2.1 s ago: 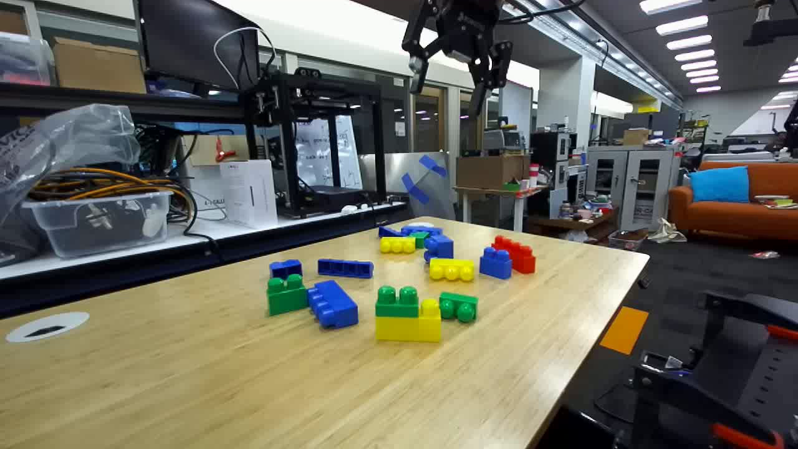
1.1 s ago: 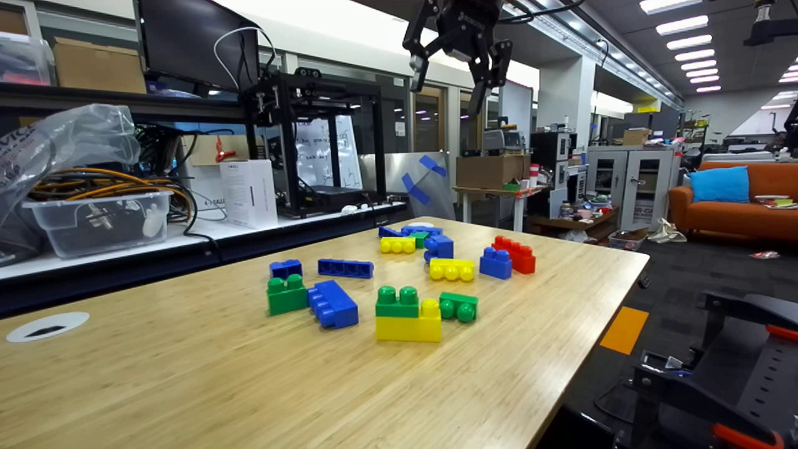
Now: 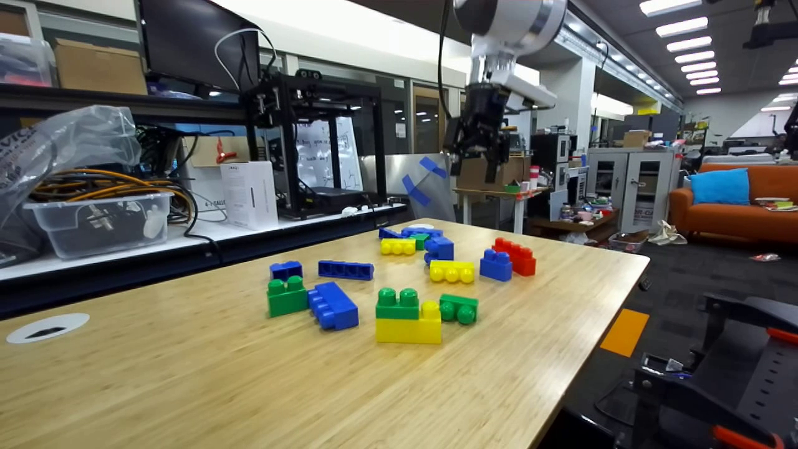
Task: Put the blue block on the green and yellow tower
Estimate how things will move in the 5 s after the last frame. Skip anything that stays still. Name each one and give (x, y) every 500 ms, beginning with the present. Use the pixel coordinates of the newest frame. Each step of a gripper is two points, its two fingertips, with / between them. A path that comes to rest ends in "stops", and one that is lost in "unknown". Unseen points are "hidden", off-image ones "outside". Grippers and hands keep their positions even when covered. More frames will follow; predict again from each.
blue two-stud block: (495, 263) (495, 263) (495, 263) (495, 263) (495, 263) (495, 263) (495, 263) (496, 263) (497, 263) (486, 244) (461, 205)
gripper: (488, 180)/(457, 174) (486, 193)/(456, 190) (488, 196)/(458, 193) (494, 218)/(469, 222) (492, 240)/(470, 249) (495, 243)/(473, 254) (506, 249)/(484, 260) (516, 252)/(499, 260) (512, 255)/(505, 259) (508, 246)/(501, 249) (481, 185)/(473, 187)

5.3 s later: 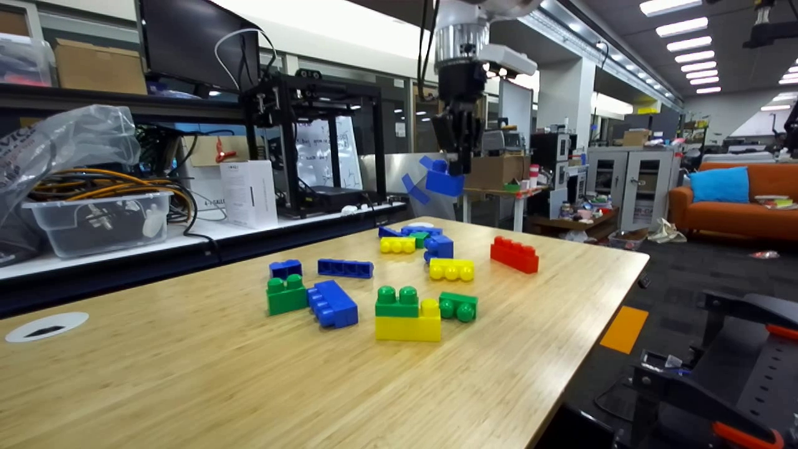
blue two-stud block: (444, 180) (422, 186) (415, 203) (414, 207) (412, 211) (403, 226) (394, 241) (394, 249) (404, 264) (404, 270) (401, 273)
gripper: (463, 172)/(455, 173) (443, 179)/(438, 181) (434, 196)/(431, 198) (434, 197)/(431, 199) (432, 197)/(429, 199) (421, 215)/(418, 217) (411, 229)/(408, 233) (412, 235)/(409, 239) (423, 248)/(420, 252) (425, 258)/(423, 262) (422, 256)/(419, 260)

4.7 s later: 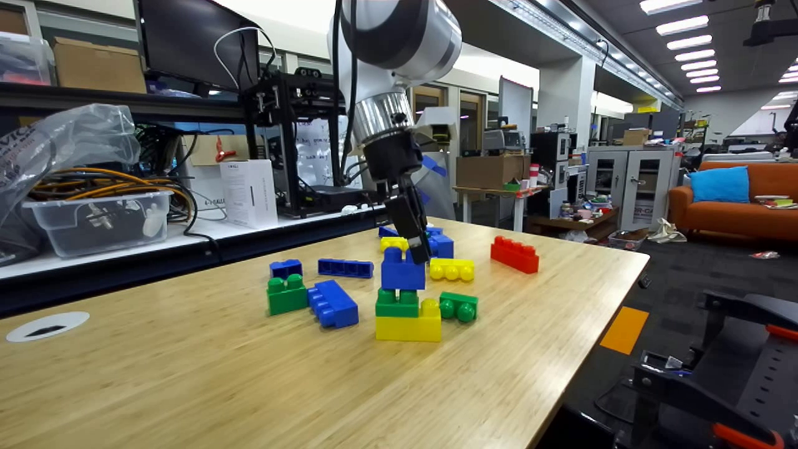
blue two-stud block: (403, 271) (400, 276) (397, 281) stops
gripper: (423, 256)/(421, 261) (421, 257)/(418, 262) (418, 269)/(416, 274) (414, 268)/(411, 273) (408, 257)/(404, 270) (392, 223)/(386, 237) (386, 225)/(378, 240) (391, 236)/(383, 249) (396, 255)/(391, 266) (397, 273)/(395, 278) (398, 272)/(396, 278)

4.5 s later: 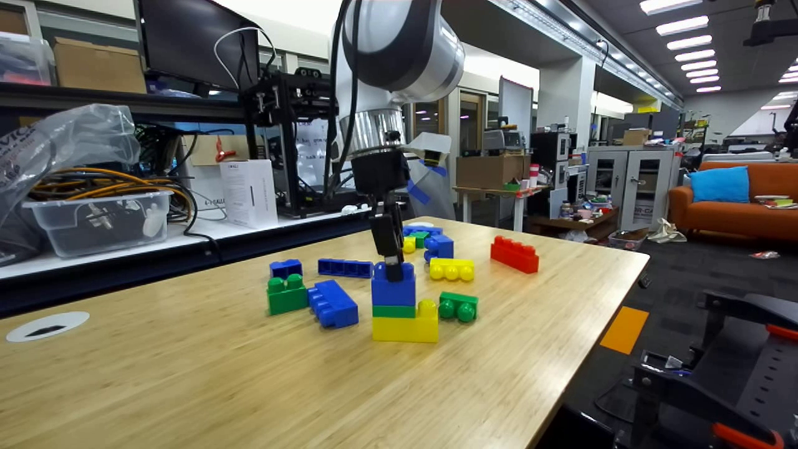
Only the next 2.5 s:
gripper: (397, 273)/(395, 278) (397, 273)/(396, 278) (399, 271)/(399, 276) (391, 254)/(390, 267) (390, 185)/(380, 195) (437, 148)/(421, 152)

